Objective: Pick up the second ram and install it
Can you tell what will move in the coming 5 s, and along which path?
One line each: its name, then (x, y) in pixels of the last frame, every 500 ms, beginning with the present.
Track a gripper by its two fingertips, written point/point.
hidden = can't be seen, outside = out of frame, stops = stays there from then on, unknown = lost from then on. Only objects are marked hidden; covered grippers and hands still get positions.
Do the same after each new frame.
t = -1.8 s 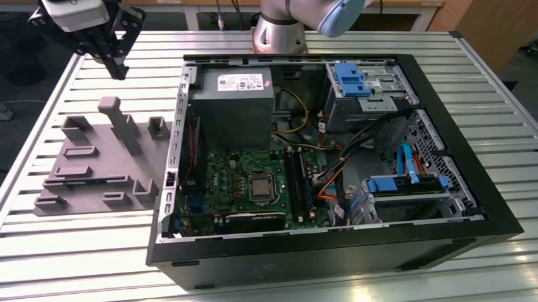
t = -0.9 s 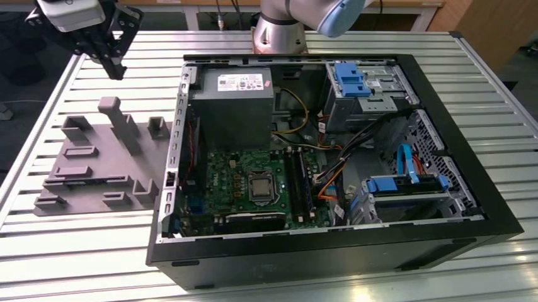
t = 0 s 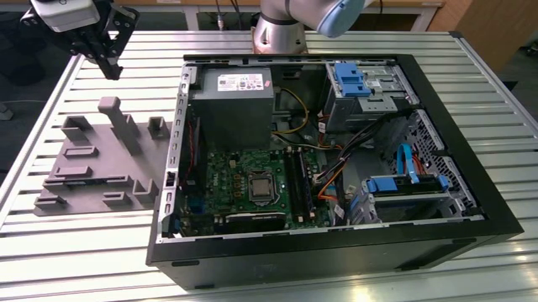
gripper: (113, 84)/(111, 84) (112, 84)/(110, 84) (110, 84)/(108, 84) (108, 84)/(106, 84) (106, 84)/(104, 84) (103, 84)/(102, 84) (100, 84)/(98, 84) (95, 86)/(93, 86) (90, 90)/(88, 90) (75, 92)/(73, 92) (59, 94)/(57, 94)

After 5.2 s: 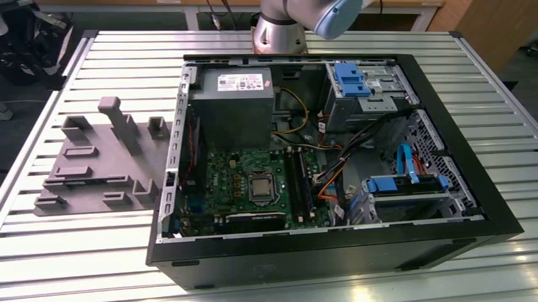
gripper: (53, 96)/(52, 96) (44, 98)/(42, 98) (41, 98)/(39, 98) (39, 98)/(37, 98) (37, 98)/(35, 98) (35, 98)/(33, 98) stops

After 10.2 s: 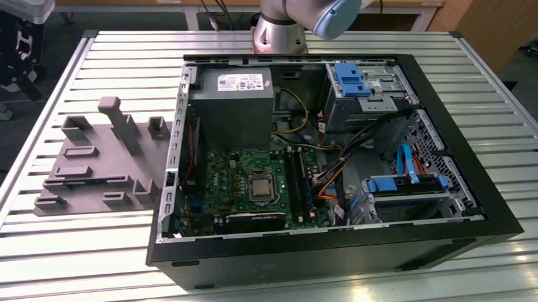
gripper: (32, 107)/(30, 108) (32, 108)/(31, 109) (32, 109)/(31, 110) (33, 110)/(31, 112) (33, 112)/(32, 113) (32, 113)/(31, 114) (33, 112)/(31, 114) (36, 109)/(29, 121) (39, 109)/(28, 127) (41, 114)/(30, 133) (42, 115)/(30, 133)

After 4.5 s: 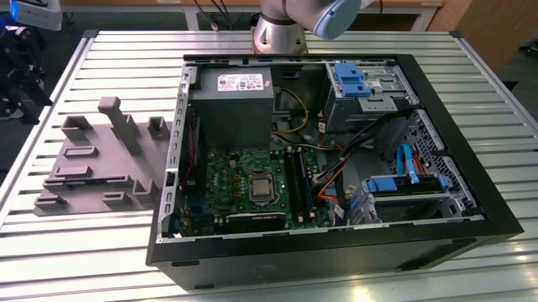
gripper: (41, 114)/(30, 133) (42, 115)/(30, 133) (43, 116)/(31, 134) (43, 116)/(32, 135) (45, 118)/(34, 137) (46, 119)/(35, 137) (46, 119)/(35, 138) (47, 121)/(36, 139) stops

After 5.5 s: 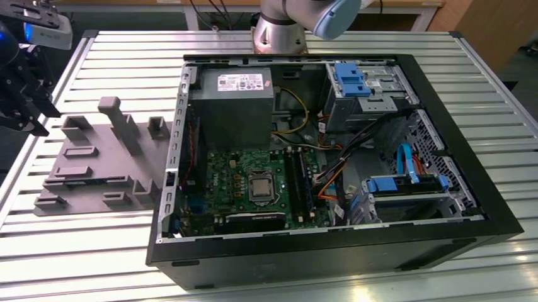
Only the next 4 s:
gripper: (51, 126)/(40, 144) (53, 128)/(43, 146) (54, 128)/(43, 146) (55, 131)/(44, 149) (57, 135)/(47, 153) (58, 139)/(49, 157) (61, 143)/(52, 161) (63, 146)/(55, 164) (65, 150)/(58, 168)

